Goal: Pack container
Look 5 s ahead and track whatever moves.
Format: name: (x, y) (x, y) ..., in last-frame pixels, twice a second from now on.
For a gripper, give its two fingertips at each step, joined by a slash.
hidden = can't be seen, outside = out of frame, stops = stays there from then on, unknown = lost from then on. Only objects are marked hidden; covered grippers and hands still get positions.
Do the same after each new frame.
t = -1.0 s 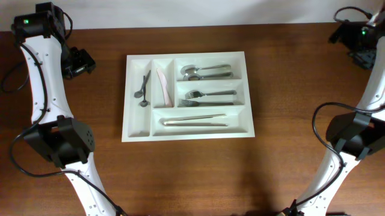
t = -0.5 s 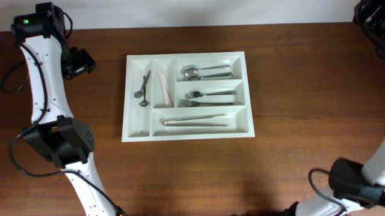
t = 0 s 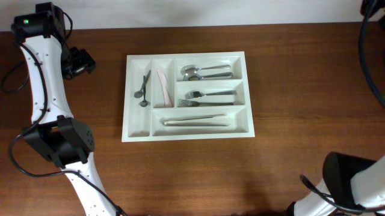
robot's right gripper: outside outside (331, 48)/(367, 62) (318, 90)/(351, 103) (295, 120)/(325, 128) (276, 140)/(306, 144) (271, 152)/(300, 156) (269, 155)/(298, 158) stops

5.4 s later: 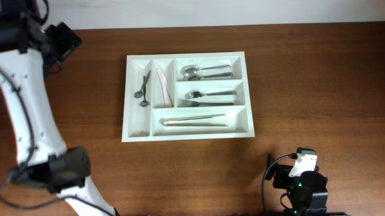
robot's left gripper: (47, 68)/(73, 43) (37, 56)/(61, 23) (51, 99)/(71, 68) (63, 152)/(84, 123) (75, 156)/(97, 135) (91, 154)/(123, 148) (103, 158)/(134, 157) (103, 163)/(133, 162) stops

